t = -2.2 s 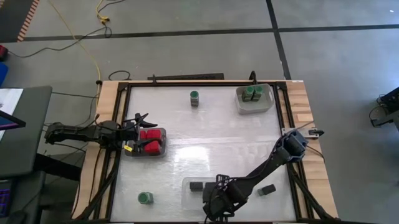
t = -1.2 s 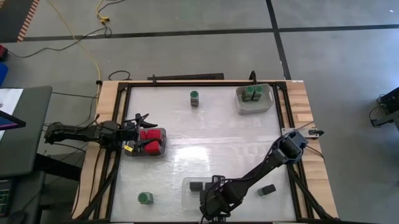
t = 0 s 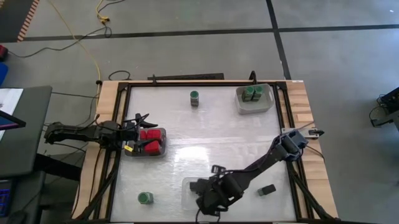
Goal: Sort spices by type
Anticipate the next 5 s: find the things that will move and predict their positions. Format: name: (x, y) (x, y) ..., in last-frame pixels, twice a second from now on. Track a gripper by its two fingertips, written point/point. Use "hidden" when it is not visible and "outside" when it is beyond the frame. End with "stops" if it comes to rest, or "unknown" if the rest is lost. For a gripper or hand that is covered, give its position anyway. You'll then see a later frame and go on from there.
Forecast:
robot's left gripper: (157, 127)/(157, 139) (157, 127)/(157, 139) (157, 127)/(157, 139) (157, 127)/(157, 139) (157, 127)/(157, 139) (157, 127)/(157, 138) (153, 120)/(152, 128) (163, 138)/(167, 149) (155, 179)/(156, 193) (147, 190)/(150, 204) (144, 188)/(147, 201)
robot's right gripper: (209, 195)/(210, 189) (233, 191)/(233, 191) (246, 176)/(247, 174) (240, 168)/(241, 166) (236, 159)/(237, 157) (237, 158)/(238, 156) (239, 157)/(239, 155) (253, 154)/(253, 154) (256, 151)/(257, 151) (255, 151)/(255, 150) (253, 149)/(253, 149)

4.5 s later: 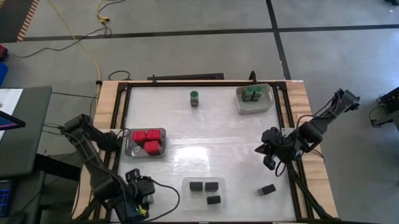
robot's left gripper: (147, 190)/(150, 204) (144, 188)/(147, 201) (146, 190)/(147, 205) (146, 191)/(147, 205) (144, 193)/(146, 204) (153, 185)/(155, 193) (181, 137)/(184, 144) (214, 119)/(216, 126) (212, 126)/(214, 133) stops

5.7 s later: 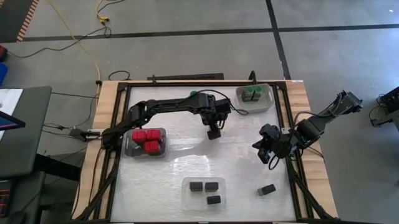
robot's left gripper: (212, 121)/(216, 134) (202, 113)/(206, 127) (187, 122)/(191, 135) (163, 124)/(169, 135) (153, 116)/(157, 130) (154, 119)/(159, 132) (158, 117)/(162, 130) stops
robot's right gripper: (252, 146)/(253, 146) (252, 146)/(252, 145) (253, 136)/(255, 134) (250, 131)/(255, 127) (245, 123)/(254, 118) (214, 125)/(218, 113) (211, 129)/(211, 117) (214, 137)/(211, 126) (220, 131)/(219, 124) (249, 106)/(249, 98) (258, 102)/(258, 95)

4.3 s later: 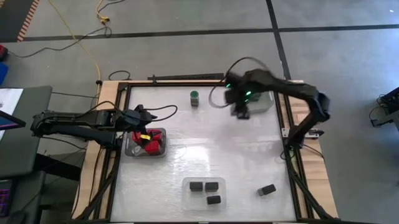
robot's right gripper: (235, 113)/(235, 105) (257, 104)/(257, 96) (258, 103)/(258, 96) (258, 105)/(258, 98) (259, 106)/(258, 98) (258, 106)/(258, 98) (259, 106)/(258, 98) (259, 106)/(258, 98) (258, 105)/(257, 97) (258, 107)/(257, 95) (260, 97)/(261, 84)

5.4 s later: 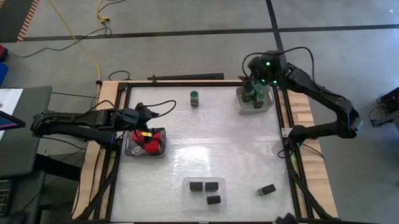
green-capped spice jar: (195, 98) (195, 98) (195, 98) hidden hidden hidden hidden hidden (254, 96) (251, 98) (250, 100)
robot's right gripper: (239, 79)/(247, 68) (199, 88)/(203, 75) (190, 97)/(191, 86) (193, 104)/(193, 93) (193, 106)/(193, 96) (195, 104)/(196, 97) (206, 96)/(207, 89) (241, 90)/(242, 82) (255, 102)/(255, 94) (250, 105)/(250, 98) (248, 105)/(248, 99)

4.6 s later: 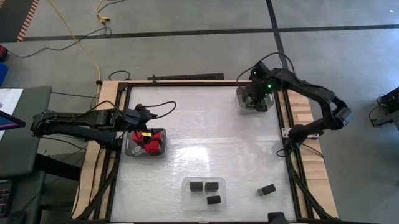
robot's left gripper: (159, 116)/(163, 129) (159, 116)/(163, 128) (159, 116)/(163, 128) (159, 116)/(163, 128) (159, 116)/(163, 128) (159, 115)/(164, 128) (159, 116)/(164, 128) (159, 115)/(163, 128) (156, 116)/(158, 131) (153, 118)/(154, 133) (156, 120)/(157, 135)
robot's right gripper: (250, 104)/(249, 97) (249, 105)/(248, 99) (249, 106)/(248, 99) (249, 107)/(249, 98) (249, 106)/(248, 97) (251, 101)/(251, 92) (254, 98)/(257, 89) (253, 110)/(256, 101) (244, 127)/(249, 118) (239, 134)/(245, 126) (237, 134)/(243, 126)

